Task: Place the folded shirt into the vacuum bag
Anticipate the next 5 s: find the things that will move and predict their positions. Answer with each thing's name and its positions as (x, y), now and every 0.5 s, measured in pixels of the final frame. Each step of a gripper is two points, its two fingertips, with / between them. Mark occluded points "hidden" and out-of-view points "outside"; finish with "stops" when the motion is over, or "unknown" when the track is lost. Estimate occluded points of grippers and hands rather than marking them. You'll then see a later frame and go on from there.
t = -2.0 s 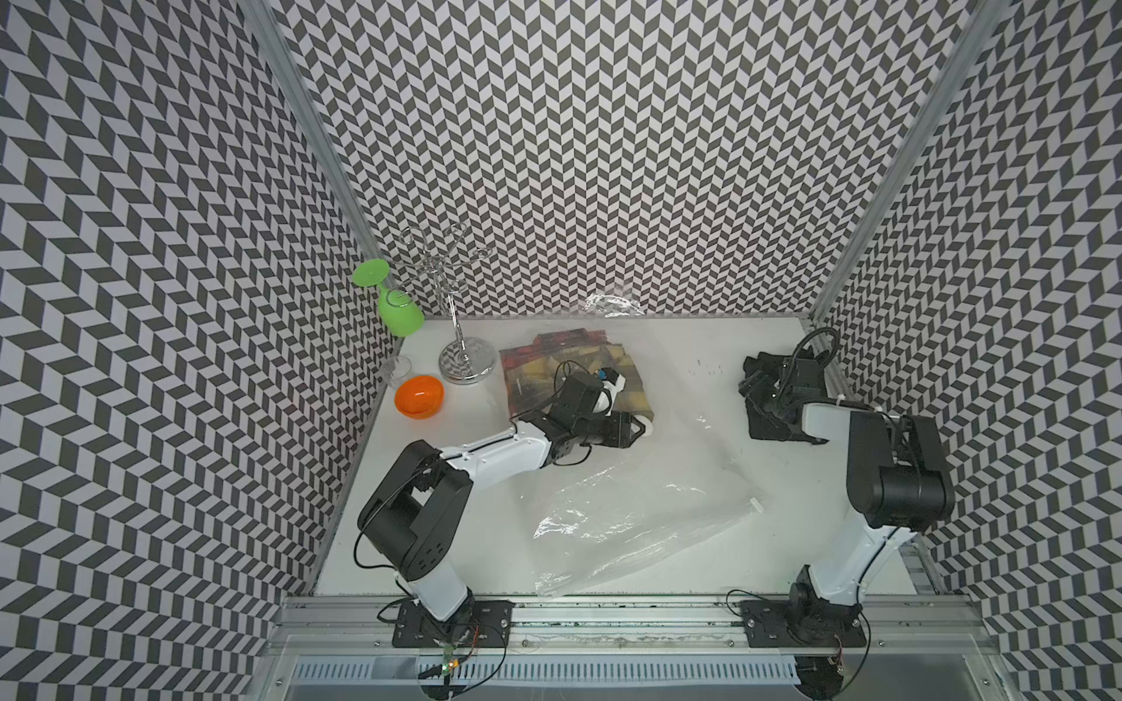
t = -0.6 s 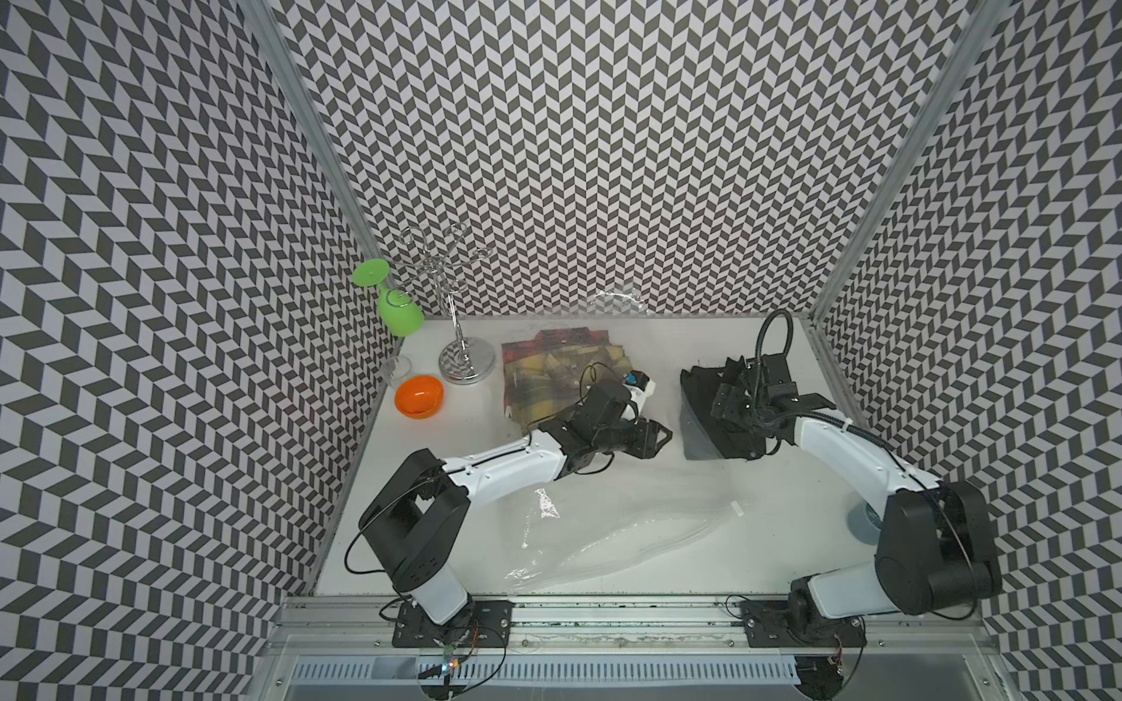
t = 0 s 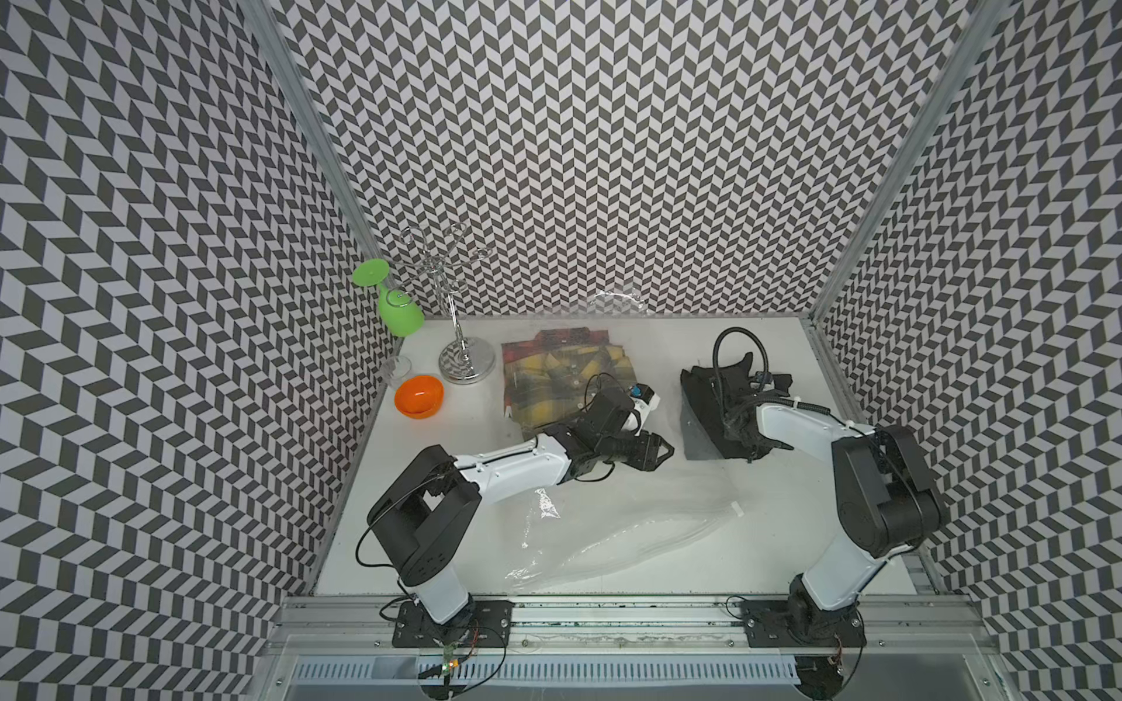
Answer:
black folded shirt: (743, 410) (743, 410) (743, 410) (743, 410) (743, 410) (743, 410) (732, 416) (721, 422) (721, 422) (717, 422) (732, 412)
clear plastic vacuum bag: (607, 447) (607, 447) (607, 447) (607, 447) (597, 447) (573, 449) stops
left gripper: (671, 454)/(671, 445) (666, 457)/(666, 450) (675, 450)/(675, 443) (643, 460)/(643, 452) (633, 450)/(633, 441) (656, 408)/(656, 400) (660, 410)/(659, 401) (664, 412)/(663, 403) (696, 435)/(698, 424) (707, 454)/(711, 444) (702, 440)/(704, 431)
right gripper: (722, 421)/(729, 435) (782, 387)/(775, 403) (768, 396)/(759, 415) (707, 419)/(700, 435) (684, 414)/(679, 428) (721, 366)/(715, 380) (713, 380)/(707, 395) (705, 394)/(699, 410) (753, 408)/(748, 424) (750, 424)/(746, 439) (754, 408)/(752, 421)

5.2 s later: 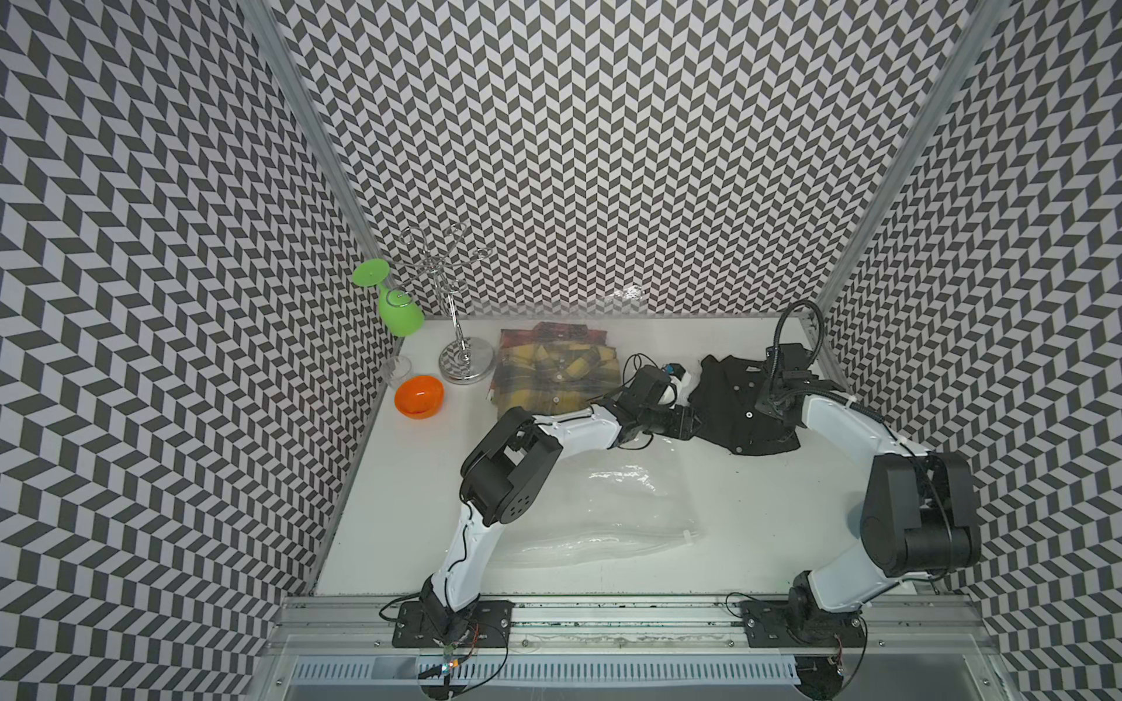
black folded shirt: (743, 405) (720, 399) (710, 395) (707, 393) (698, 397) (688, 403) (640, 431) (659, 422) (687, 417) (710, 411) (732, 402)
clear plastic vacuum bag: (573, 449) (573, 449) (573, 449) (573, 449) (573, 449) (573, 449) (573, 449) (588, 447) (608, 447) (618, 443) (625, 439)
yellow plaid shirt: (556, 384) (556, 384) (556, 384) (556, 384) (556, 384) (556, 384) (556, 384) (564, 384) (579, 387) (589, 384) (598, 379)
red plaid shirt: (554, 358) (554, 358) (554, 358) (554, 358) (554, 358) (554, 358) (554, 358) (553, 358) (558, 359) (569, 356) (582, 353)
left gripper: (698, 428)/(698, 419) (709, 441)/(711, 433) (706, 443)/(708, 436) (689, 422)/(690, 414) (664, 437)/(665, 428) (637, 462)/(639, 453) (578, 424)/(577, 415) (564, 414)/(563, 405) (568, 418)/(567, 408) (608, 464)/(610, 453) (656, 520)/(663, 510)
right gripper: (759, 396)/(757, 408) (702, 364)/(700, 376) (688, 362)/(688, 374) (679, 363)/(679, 375) (679, 376)/(679, 387) (682, 392)/(682, 401) (643, 425)/(643, 434) (655, 419)/(655, 428) (680, 413)/(680, 422) (704, 405)/(704, 414) (728, 397)/(728, 406)

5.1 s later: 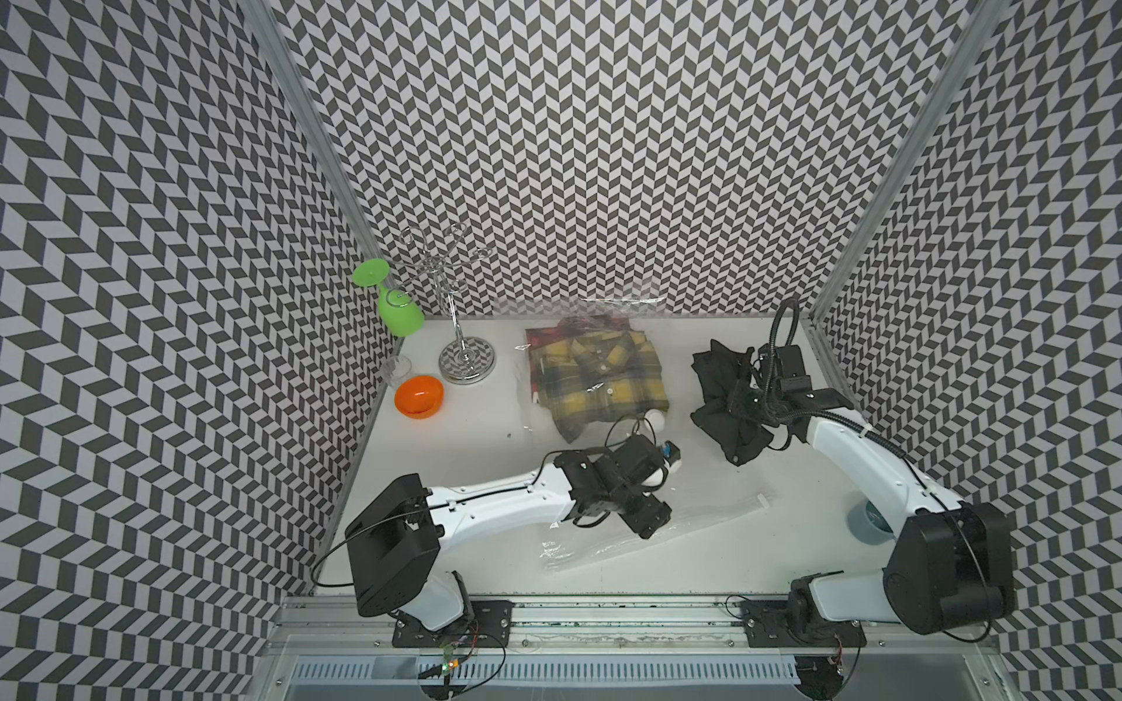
black folded shirt: (735, 401) (732, 417) (719, 438) (681, 486) (684, 520) (662, 488) (656, 488) (655, 488) (653, 491) (650, 487) (647, 480)
clear plastic vacuum bag: (626, 438) (625, 436) (623, 429) (621, 411) (620, 401) (619, 408) (622, 410) (626, 414) stops
left gripper: (663, 528)/(670, 517) (659, 545)/(666, 535) (644, 493)/(650, 485) (633, 451)/(637, 444) (642, 421)/(646, 414) (645, 440)/(648, 433) (647, 447)/(651, 440) (653, 456)/(656, 449) (662, 467)/(666, 460) (669, 474)/(673, 467) (672, 478)/(675, 471)
right gripper: (731, 396)/(731, 405) (731, 413)/(731, 422) (724, 437)/(724, 446) (684, 483)/(684, 492) (675, 512)/(675, 521) (650, 472)/(650, 481) (666, 473)/(667, 484) (684, 498)/(684, 511) (686, 518)/(685, 529) (681, 509)/(679, 519) (668, 496)/(667, 507)

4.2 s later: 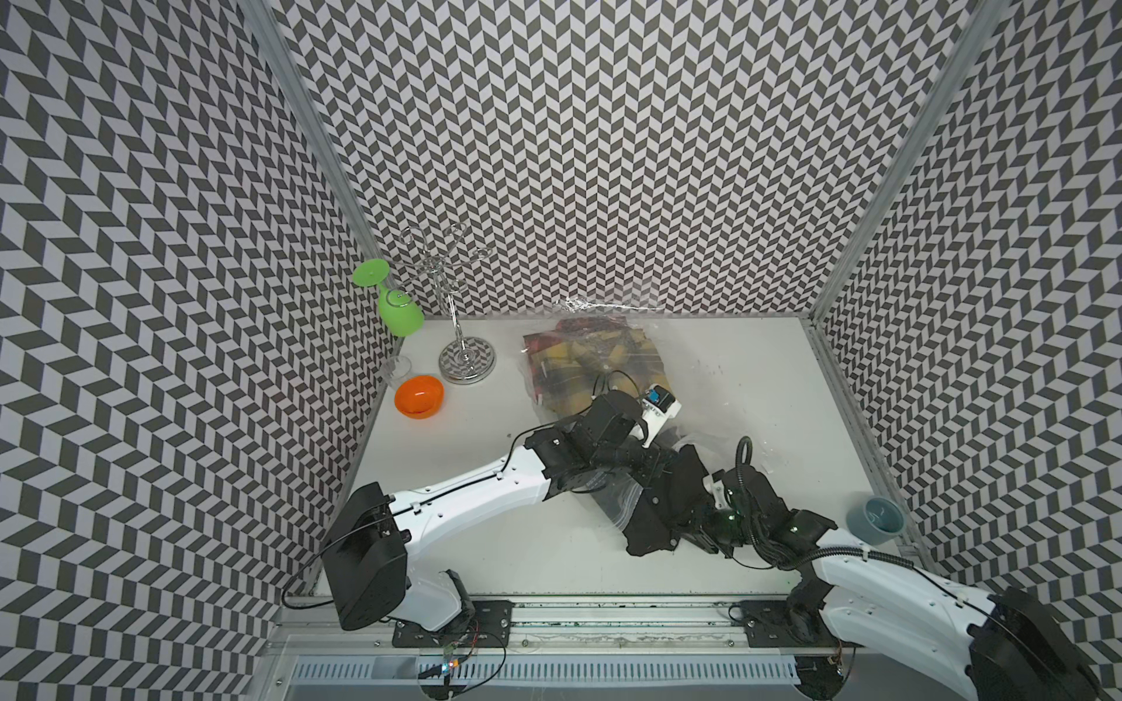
black folded shirt: (652, 491) (649, 484) (645, 477) (644, 470) (642, 464) (640, 461) (636, 457) (635, 456) (635, 454) (635, 453) (643, 444)
left gripper: (668, 471)/(671, 464) (671, 476)/(674, 469) (673, 480)/(677, 473) (662, 471)/(666, 464) (651, 461)/(654, 454) (653, 462)/(656, 455) (654, 489)/(659, 481) (654, 496)/(659, 487) (655, 505)/(662, 496) (657, 512)/(664, 504) (662, 540)/(668, 532)
right gripper: (687, 515)/(685, 526) (675, 503)/(673, 513) (663, 491)/(661, 501) (663, 484)/(661, 495) (663, 478)/(661, 488) (684, 465)/(681, 480) (741, 432)/(743, 449) (741, 458)/(756, 485) (736, 446)/(754, 484) (735, 435)/(746, 456) (738, 404)/(743, 414)

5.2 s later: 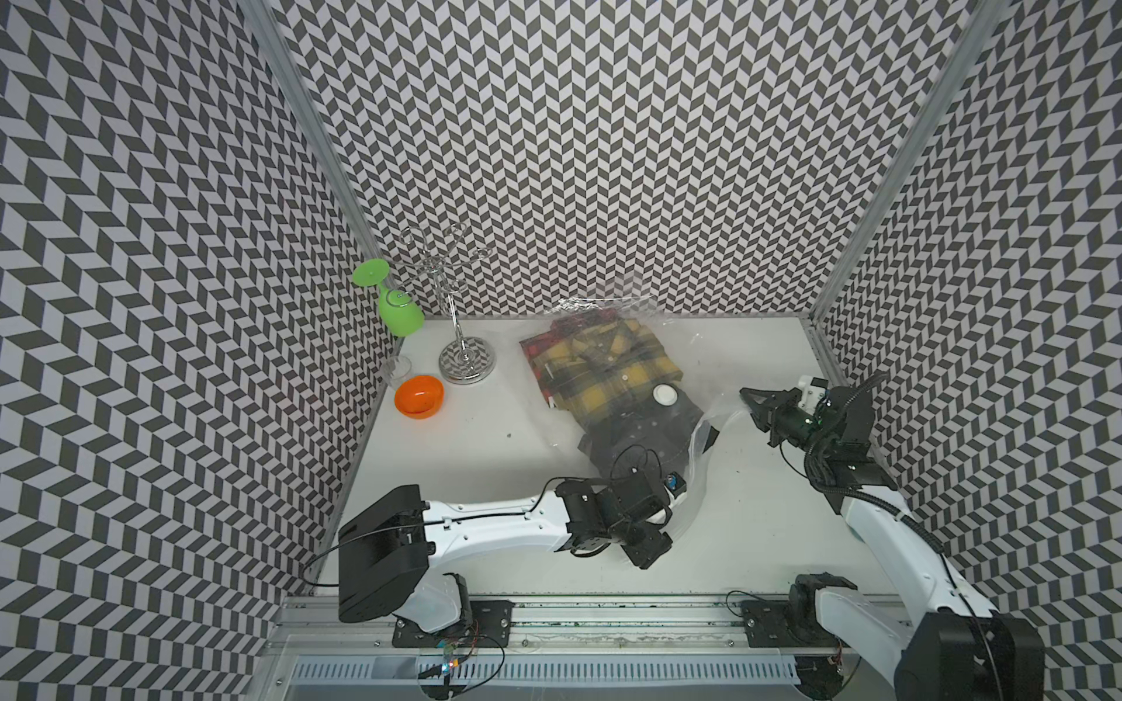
black folded shirt: (647, 440) (648, 443) (651, 445) (647, 383) (642, 320) (645, 362) (645, 429) (648, 453) (649, 463) (644, 457) (639, 448)
clear plastic vacuum bag: (626, 410) (626, 408) (626, 405) (637, 362) (650, 319) (662, 350) (658, 393) (659, 423) (660, 435) (657, 433) (652, 429)
yellow plaid shirt: (607, 368) (607, 368) (607, 368) (614, 354) (622, 342) (635, 357) (640, 364) (641, 370) (642, 373) (642, 368) (642, 361)
red plaid shirt: (582, 352) (582, 352) (582, 352) hidden hidden hidden (624, 344) (624, 345) (624, 345) (627, 342) (632, 338)
left gripper: (664, 554)/(670, 545) (679, 570)/(682, 561) (688, 578)/(690, 569) (625, 461)/(628, 453) (563, 340)/(569, 333) (586, 383)/(591, 374) (615, 455)/(617, 446) (626, 451)/(631, 441) (650, 471)/(655, 460) (638, 471)/(642, 461) (611, 462)/(615, 451)
right gripper: (740, 389)/(743, 398) (739, 386)/(742, 395) (738, 381)/(742, 389) (758, 310)/(762, 318) (779, 239)/(782, 248) (782, 296)/(786, 305) (772, 380)/(777, 395) (760, 402)/(768, 437) (764, 403)/(780, 449) (748, 418)/(769, 465) (723, 442)/(747, 488)

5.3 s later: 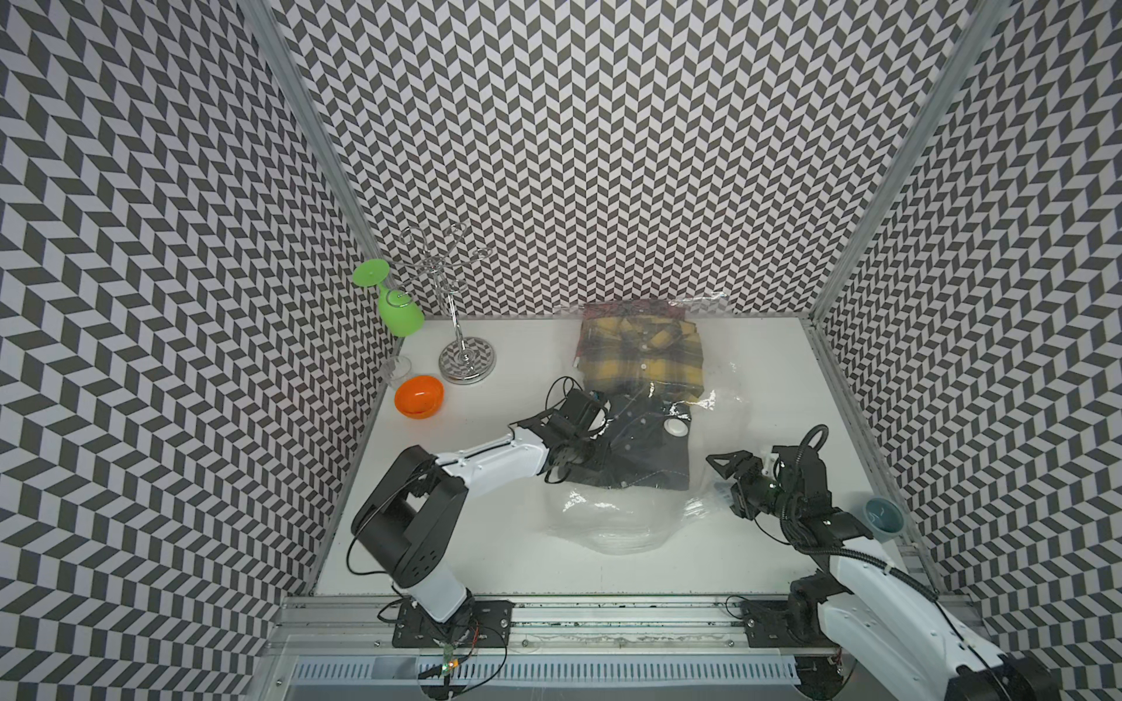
black folded shirt: (635, 442) (638, 440) (638, 441) (637, 442) (636, 443) (636, 443) (636, 443) (636, 443) (636, 443) (623, 440) (605, 437)
left gripper: (593, 456)/(596, 445) (650, 484)/(657, 471) (662, 472)/(669, 460) (636, 436)/(638, 424) (618, 425)/(618, 414) (609, 448)/(609, 438) (588, 465)/(589, 454) (558, 469)/(560, 458) (568, 503)/(570, 494) (555, 491)/(556, 483) (538, 475)/(538, 468)
right gripper: (707, 457)/(733, 503) (745, 449)/(771, 492) (735, 469)/(764, 510) (726, 421)/(747, 453) (714, 384)/(734, 416) (702, 424)/(713, 447) (693, 450)/(700, 468) (686, 436)/(698, 453) (669, 435)/(679, 451) (658, 443)/(666, 458) (642, 445)/(649, 461)

